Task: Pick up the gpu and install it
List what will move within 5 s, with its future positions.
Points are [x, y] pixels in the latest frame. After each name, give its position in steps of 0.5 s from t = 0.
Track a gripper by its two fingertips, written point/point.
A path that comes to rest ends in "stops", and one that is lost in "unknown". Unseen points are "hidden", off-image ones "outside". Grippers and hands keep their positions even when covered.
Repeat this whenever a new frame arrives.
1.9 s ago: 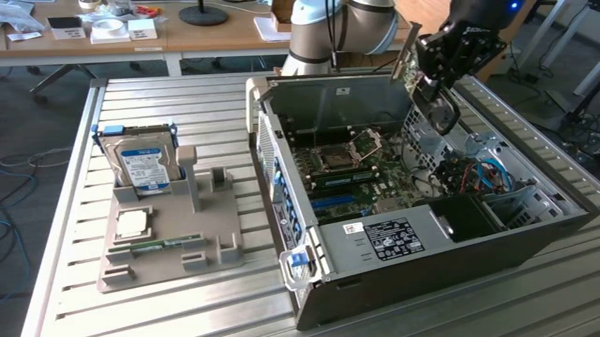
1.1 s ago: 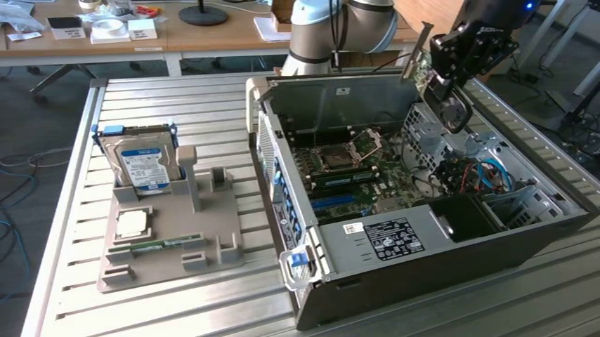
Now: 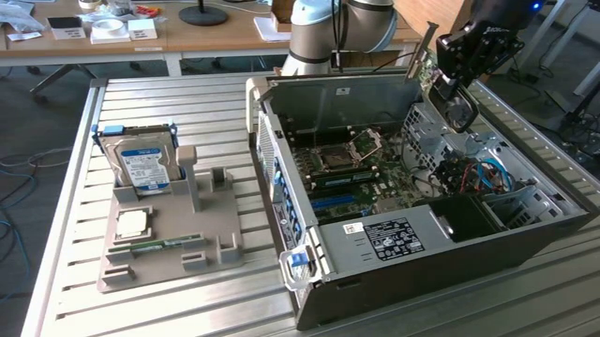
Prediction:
graphics card: [444, 86] [444, 86] [444, 86] [443, 86] [441, 86] [439, 86] [436, 87] [434, 88] [432, 88] stops

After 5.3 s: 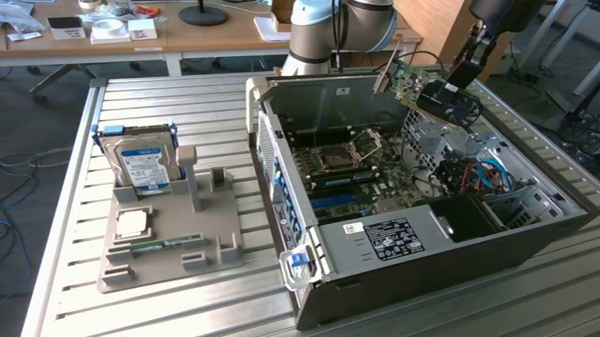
graphics card: [428, 90] [427, 92] [426, 93] [426, 95] [425, 96] [425, 97] [425, 99] stops

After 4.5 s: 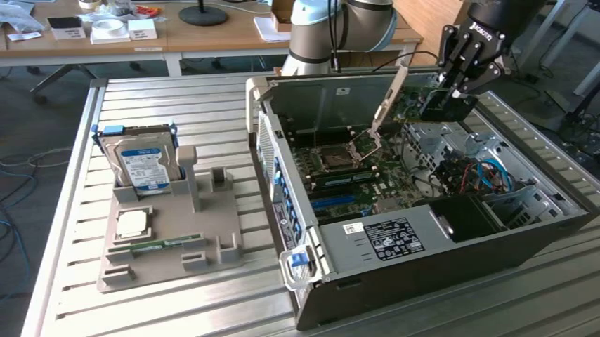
graphics card: [426, 101] [427, 102] [427, 103] [425, 105] [423, 106] [421, 107] [418, 109] [413, 112] [407, 116] [402, 119] [401, 121]
gripper: [440, 99]/[446, 105] [441, 100]/[447, 107] [441, 101]/[447, 108] [439, 102]/[445, 109] [437, 104]/[442, 110] [433, 105]/[439, 111] [431, 105]/[437, 112] [426, 106]/[432, 113] [420, 110]/[426, 117] [415, 114]/[420, 121] [412, 116]/[418, 123]

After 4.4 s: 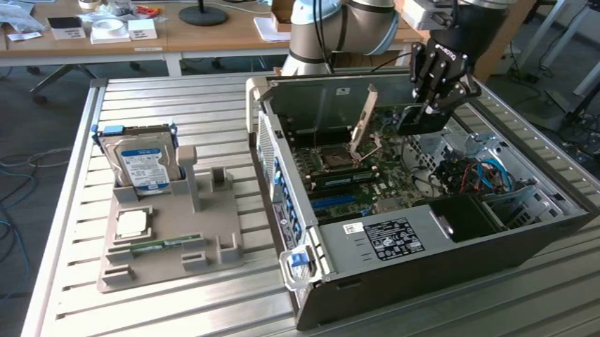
graphics card: [402, 119] [401, 121] [399, 122] [398, 124] [397, 126] [396, 127] [395, 127] [391, 130] [388, 133] [386, 136] [383, 138]
gripper: [416, 113]/[421, 120] [412, 116]/[418, 123] [412, 116]/[418, 123] [411, 119]/[416, 126] [409, 121]/[415, 128] [408, 123]/[413, 130] [407, 123]/[412, 130] [405, 124]/[410, 131] [401, 128]/[406, 135] [397, 132]/[402, 139] [396, 133]/[400, 140]

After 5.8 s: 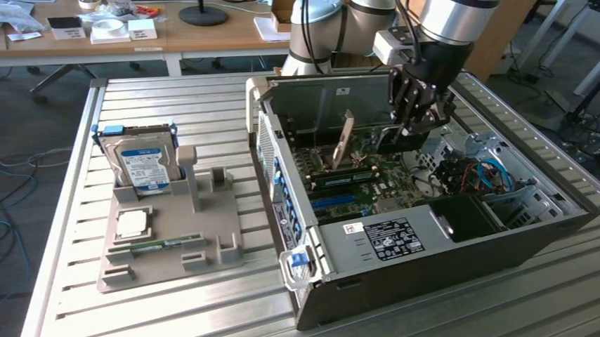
graphics card: [381, 139] [379, 141] [377, 143] [375, 145] [373, 148] [371, 150] [370, 152] [369, 154] [367, 156] stops
gripper: [394, 134]/[399, 141] [392, 136]/[397, 143] [391, 137]/[395, 144] [388, 139]/[393, 146] [386, 142]/[391, 149] [385, 143]/[390, 150] [384, 146]/[389, 153] [383, 149]/[387, 156] [381, 151]/[385, 158] stops

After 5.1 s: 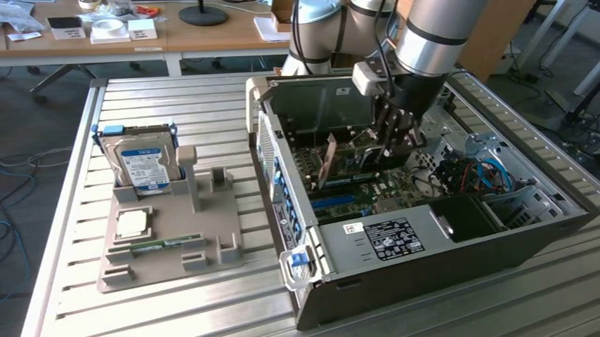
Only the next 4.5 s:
graphics card: [364, 160] [362, 162] [359, 164] [357, 165] [355, 167] [353, 169] [351, 171] stops
gripper: [378, 153]/[382, 160] [376, 155]/[380, 162] [373, 156]/[378, 164] [371, 158]/[375, 165] [369, 159]/[373, 166] [367, 161]/[371, 168] [365, 162]/[370, 169] stops

